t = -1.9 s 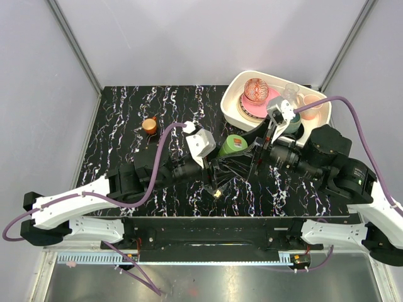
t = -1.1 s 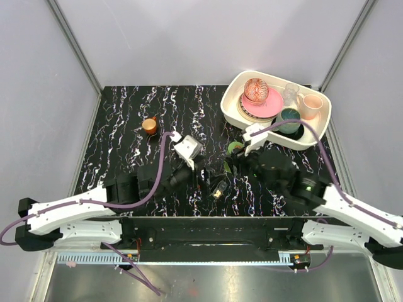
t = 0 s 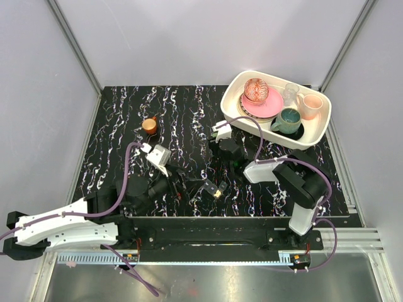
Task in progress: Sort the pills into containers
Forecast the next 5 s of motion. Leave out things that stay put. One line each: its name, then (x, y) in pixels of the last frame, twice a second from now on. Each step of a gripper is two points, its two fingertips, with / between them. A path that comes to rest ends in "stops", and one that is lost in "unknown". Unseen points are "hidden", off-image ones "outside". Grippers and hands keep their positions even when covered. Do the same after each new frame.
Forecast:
robot's left gripper: (187, 169)/(204, 180) (187, 170)/(205, 180) (184, 171)/(203, 179) (188, 179)/(206, 185) (201, 181)/(214, 186) (201, 184)/(211, 188) (202, 183)/(212, 187) (204, 183)/(212, 187) (206, 184)/(213, 187) stops
robot's right gripper: (211, 142)/(221, 139) (208, 144)/(223, 139) (208, 127)/(228, 123) (236, 145)/(250, 144) (245, 174)/(253, 175) (247, 177)/(253, 177) (247, 177)/(253, 178) (247, 178)/(253, 179) (248, 180)/(252, 181) (248, 184)/(248, 184) (241, 185)/(241, 185)

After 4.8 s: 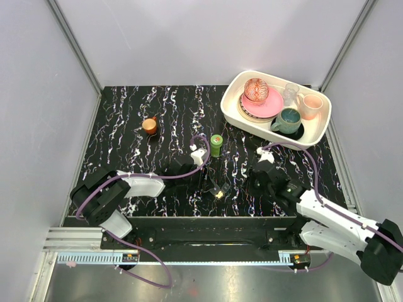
robot's right gripper: (242, 186)/(242, 186) (238, 187)/(238, 187) (228, 184)/(228, 184) (222, 191)/(222, 191) (221, 195)/(221, 195) stops

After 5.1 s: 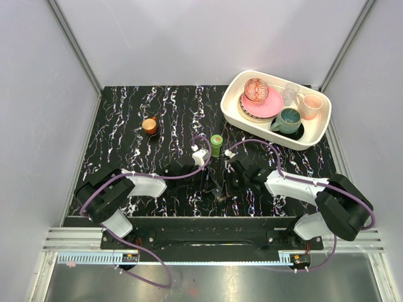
robot's left gripper: (211, 184)/(216, 186) (211, 184)/(216, 186) (211, 184)/(216, 187) (210, 187)/(215, 189) (210, 189)/(216, 191) (210, 189)/(216, 191) (204, 189)/(210, 191) (199, 182)/(206, 184) (196, 184)/(204, 186) (196, 185)/(203, 187) (201, 187)/(210, 189)
robot's right gripper: (221, 196)/(221, 196) (221, 195)/(221, 195) (224, 191)/(225, 191) (225, 191)/(231, 190) (226, 197)/(235, 197) (225, 198)/(233, 200) (225, 194)/(232, 196) (231, 184)/(231, 184) (224, 186)/(224, 186) (221, 188)/(221, 188) (224, 175)/(231, 175)

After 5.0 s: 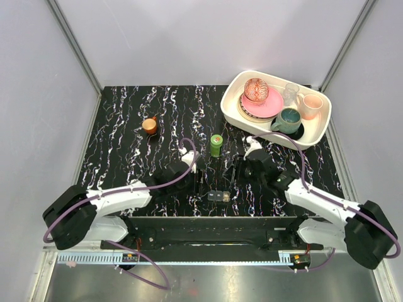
robot's left gripper: (201, 187)/(210, 189) (205, 190)/(214, 193) (205, 193)/(214, 195) (207, 192)/(215, 194) (209, 193)/(216, 195) (211, 194)/(218, 196) (212, 193)/(219, 195) (214, 191)/(221, 192) stops
robot's right gripper: (224, 175)/(231, 175) (231, 190)/(240, 191) (231, 193)/(240, 195) (229, 194)/(238, 196) (225, 195)/(233, 197) (226, 198)/(231, 199) stops

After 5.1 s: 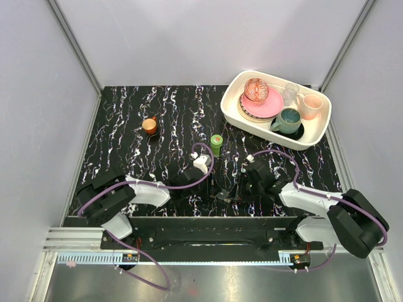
robot's left gripper: (215, 189)/(221, 191) (215, 189)/(221, 191) (216, 189)/(222, 190) (216, 189)/(222, 191) (220, 195)/(226, 197) (220, 197)/(227, 199) (214, 200)/(225, 204) (208, 195)/(221, 199) (186, 183)/(205, 187) (160, 177)/(180, 175) (152, 178)/(172, 176)
robot's right gripper: (228, 197)/(232, 198) (229, 197)/(233, 198) (230, 195)/(234, 196) (232, 192)/(235, 193) (232, 193)/(240, 195) (231, 190)/(241, 191) (229, 188)/(238, 189) (229, 188)/(238, 189) (231, 181)/(246, 182) (254, 159)/(274, 162) (276, 164)/(295, 169)

